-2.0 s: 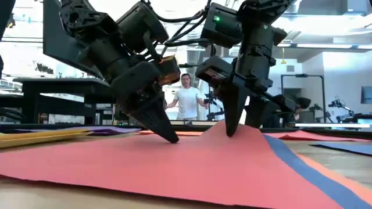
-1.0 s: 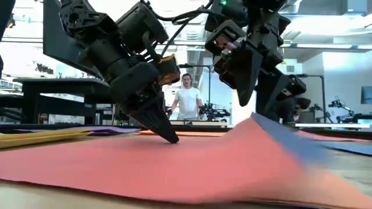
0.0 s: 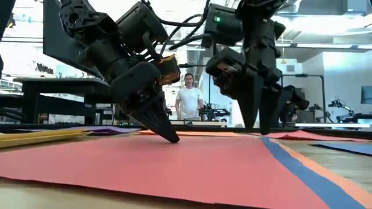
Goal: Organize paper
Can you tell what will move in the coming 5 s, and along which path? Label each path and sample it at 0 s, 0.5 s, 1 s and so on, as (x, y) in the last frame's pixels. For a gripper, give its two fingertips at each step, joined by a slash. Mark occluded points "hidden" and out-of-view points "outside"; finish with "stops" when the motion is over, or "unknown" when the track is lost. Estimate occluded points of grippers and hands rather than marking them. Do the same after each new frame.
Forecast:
red paper sheet: (185, 167) (185, 167) (185, 166) (186, 163) (185, 164) (187, 162) (207, 146) (265, 115) (290, 123) (296, 126) (301, 127)
left gripper: (177, 142)/(174, 141) (177, 142)/(174, 141) (177, 142)/(175, 141) (177, 142)/(175, 141) (177, 142)/(175, 141) (176, 141)/(174, 140) (169, 122)/(166, 121) (147, 69)/(145, 68) (132, 75)/(130, 74) (131, 79)/(128, 78) (133, 79)/(131, 78)
right gripper: (249, 130)/(264, 135) (252, 139)/(268, 141) (246, 134)/(264, 135) (236, 120)/(254, 120) (228, 120)/(247, 121) (231, 128)/(247, 127) (246, 121)/(251, 118) (271, 84)/(274, 81) (288, 104)/(289, 102) (298, 113)/(296, 110) (302, 116)/(300, 113)

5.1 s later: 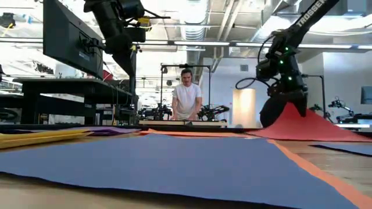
red paper sheet: (302, 128) (300, 128) (300, 128) (301, 127) (302, 125) (303, 133) (302, 136) (303, 136) (303, 136) stops
left gripper: (134, 79)/(131, 78) (133, 80)/(131, 79) (133, 81)/(131, 80) (133, 81)/(131, 80) (133, 81)/(131, 80) (133, 81)/(131, 80) (131, 80)/(128, 79) (127, 80)/(125, 78) stops
right gripper: (303, 117)/(301, 114) (301, 119)/(298, 116) (300, 119)/(297, 116) (299, 117)/(296, 114) (299, 115)/(295, 113) (293, 116)/(280, 116) (270, 122)/(265, 120) (249, 131)/(250, 129) (253, 135)/(254, 133) (255, 133)/(256, 132) (250, 134)/(252, 133)

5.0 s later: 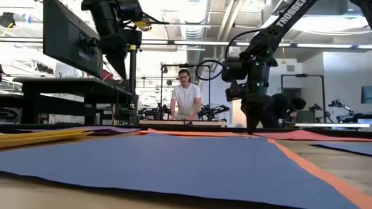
left gripper: (126, 80)/(123, 78) (123, 81)/(121, 80) (123, 81)/(120, 80) (123, 81)/(120, 80) (122, 81)/(120, 80) (121, 81)/(119, 80) (122, 81)/(119, 80) (122, 81)/(120, 80) (156, 60)/(153, 59) (164, 110)/(161, 108) (175, 132)/(171, 131)
right gripper: (250, 134)/(252, 133) (257, 137)/(259, 135) (265, 137)/(267, 136) (264, 134)/(266, 133) (264, 136)/(265, 135) (272, 139)/(274, 137) (266, 130)/(268, 128) (238, 89)/(241, 88) (260, 77)/(269, 85) (264, 120)/(277, 130) (260, 129)/(274, 139)

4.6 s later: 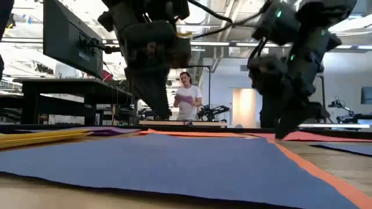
blue paper sheet: (191, 165) (194, 165) (198, 164) (198, 164) (198, 165) (189, 161) (184, 158) (198, 166) (198, 167) (198, 167) (267, 134)
left gripper: (166, 120)/(162, 118) (177, 135)/(173, 134) (184, 145)/(180, 144) (184, 145)/(180, 144) (184, 145)/(181, 144) (185, 145)/(182, 144) (185, 145)/(182, 144) (185, 145)/(182, 144) (185, 144)/(181, 144) (181, 144)/(178, 143) (168, 62)/(165, 60)
right gripper: (264, 129)/(279, 139) (259, 130)/(273, 139) (250, 118)/(263, 131) (246, 118)/(260, 130) (246, 127)/(262, 135) (244, 126)/(261, 134) (244, 127)/(257, 135) (246, 119)/(256, 131) (256, 128)/(269, 136) (269, 141)/(272, 140) (303, 39)/(308, 39)

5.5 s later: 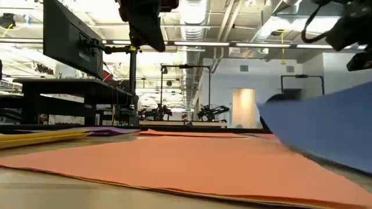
blue paper sheet: (352, 128) (359, 134) (366, 141) (369, 144) (369, 147) stops
left gripper: (163, 52)/(160, 51) (162, 52)/(159, 51) (162, 53)/(159, 51) (162, 53)/(159, 52) (162, 53)/(159, 52) (151, 57)/(148, 56) (142, 60)/(138, 60) (140, 61)/(137, 60) (139, 61)/(136, 60) (154, 67)/(150, 65) (160, 95)/(156, 94)
right gripper: outside outside outside outside outside (308, 115)/(312, 114) (331, 142)/(335, 142) outside outside (302, 119)/(308, 118) (273, 113)/(287, 117)

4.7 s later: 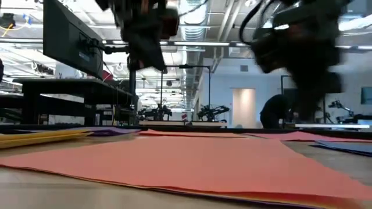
orange paper sheet: (199, 165) (199, 165) (199, 165) (201, 166) (202, 166) (199, 167) (189, 168) (192, 170) (192, 170) (190, 170) (173, 168)
left gripper: (164, 70)/(160, 69) (157, 112)/(153, 111) (171, 126)/(167, 125) (177, 137)/(174, 136) (181, 144)/(178, 143) (181, 144)/(178, 143) (181, 144)/(178, 143) (203, 127)/(200, 126) (201, 144)/(198, 143) stops
right gripper: (302, 119)/(308, 118) (253, 109)/(273, 116) (265, 130)/(279, 132) (271, 136)/(287, 138) (273, 138)/(291, 139) (274, 130)/(294, 132) (287, 127)/(304, 132) (282, 126)/(298, 133) (279, 135)/(296, 140) (277, 131)/(293, 138) (279, 135)/(295, 141)

